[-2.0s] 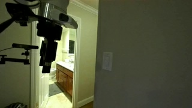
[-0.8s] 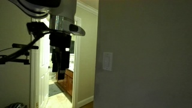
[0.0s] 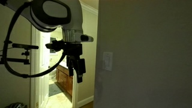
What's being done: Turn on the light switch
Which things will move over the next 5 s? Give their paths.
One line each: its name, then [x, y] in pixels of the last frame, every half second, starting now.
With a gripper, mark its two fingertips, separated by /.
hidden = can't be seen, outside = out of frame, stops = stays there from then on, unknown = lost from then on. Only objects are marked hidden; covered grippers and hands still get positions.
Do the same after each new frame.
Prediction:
gripper: [80, 83]/[72, 77] [82, 82]/[74, 77] [93, 78]/[84, 73] [101, 72]/[96, 70] [104, 65]/[104, 65] [106, 62]/[106, 62] [108, 60]/[107, 60] [108, 60]/[107, 60] [108, 60]/[107, 60] [106, 64]/[105, 64] [105, 65]/[104, 65]

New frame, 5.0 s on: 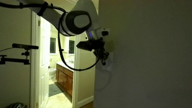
gripper: [105, 65]/[104, 65] [106, 62]/[106, 62] [108, 61]/[107, 61] [108, 61]/[107, 60] [107, 62]/[107, 61] [107, 62]/[107, 62] [107, 62]/[107, 62] [108, 61]/[108, 61] [109, 62]/[108, 62] [109, 62]/[108, 62] [105, 68]/[103, 67]

